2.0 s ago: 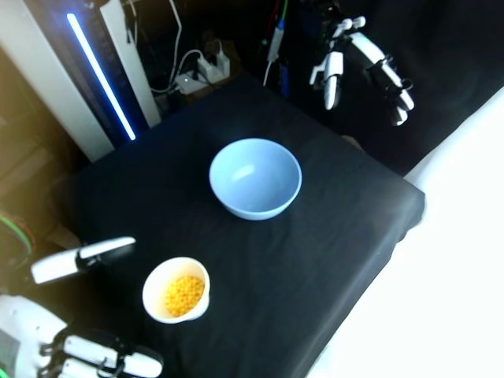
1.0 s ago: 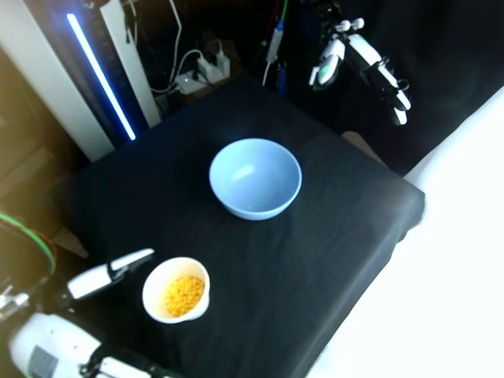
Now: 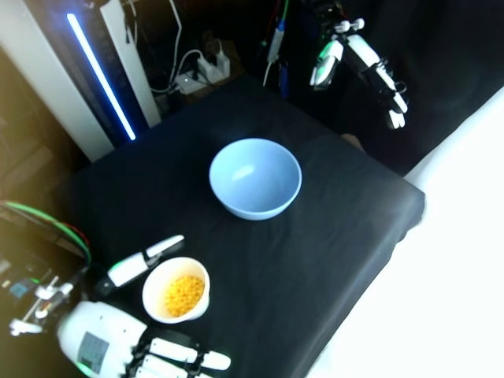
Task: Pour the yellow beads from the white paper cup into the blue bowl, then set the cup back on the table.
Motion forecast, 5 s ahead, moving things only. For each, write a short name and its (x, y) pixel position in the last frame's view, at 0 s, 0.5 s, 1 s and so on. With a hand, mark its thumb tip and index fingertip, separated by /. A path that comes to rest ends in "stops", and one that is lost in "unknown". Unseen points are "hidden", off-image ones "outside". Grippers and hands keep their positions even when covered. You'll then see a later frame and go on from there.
white paper cup: (176, 291) (176, 291) (177, 290) (180, 289) (185, 287) (187, 282) (185, 279) (182, 276) (190, 255) (206, 230) (222, 208)
yellow beads: (184, 295) (184, 295) (185, 295) (185, 289) (184, 281) (186, 278) hidden hidden hidden hidden hidden
left robot hand: (182, 239)/(228, 362) (185, 243)/(230, 361) (188, 241)/(234, 357) (194, 242)/(233, 336) (198, 242)/(231, 310) (199, 239)/(235, 306) (197, 241)/(226, 292) (195, 243)/(218, 279) (203, 225)/(231, 255) (211, 205)/(248, 229) (220, 189)/(263, 208)
right robot hand: (317, 83)/(395, 128) (318, 85)/(395, 127) (317, 87)/(394, 128) (315, 89)/(393, 130) (314, 92)/(392, 132) (314, 94)/(390, 133) (315, 94)/(390, 133) (316, 94)/(390, 133) (313, 94)/(388, 135) (313, 98)/(385, 137) (312, 104)/(382, 140)

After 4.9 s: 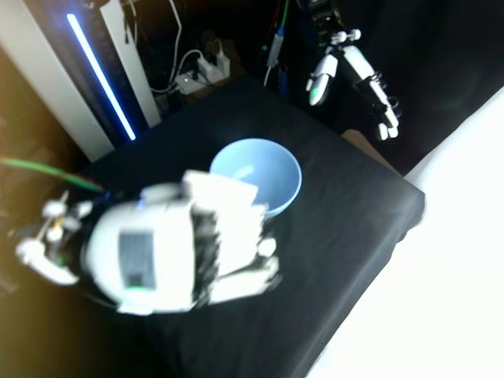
white paper cup: (220, 209) (228, 204) (238, 187) (243, 172) (247, 167) (247, 167) (240, 171) (204, 201) (162, 259) (158, 277) (159, 277)
left robot hand: (219, 189)/(264, 208) (223, 191)/(261, 206) (229, 177)/(270, 189) (232, 166)/(266, 173) (238, 159)/(269, 166) (238, 159)/(269, 166) (231, 161)/(267, 172) (196, 180)/(254, 204) (188, 221)/(220, 260) (184, 240)/(209, 282) (184, 240)/(215, 286)
right robot hand: (313, 103)/(383, 139) (308, 107)/(378, 146) (306, 110)/(377, 149) (297, 115)/(370, 156) stops

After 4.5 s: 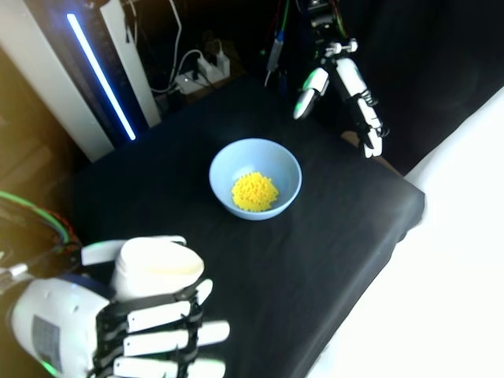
white paper cup: (158, 277) (159, 277) (159, 276) (159, 275) (157, 264) (157, 266) (157, 273) (156, 280) (149, 298) (157, 293) (160, 287)
left robot hand: (184, 240)/(209, 282) (184, 240)/(215, 286) (184, 240)/(221, 290) (184, 238)/(226, 292) (177, 216)/(224, 291) (179, 222)/(224, 293) (180, 232)/(213, 289) (181, 240)/(201, 283) (176, 260)/(195, 304) (181, 256)/(203, 296) (184, 250)/(206, 288)

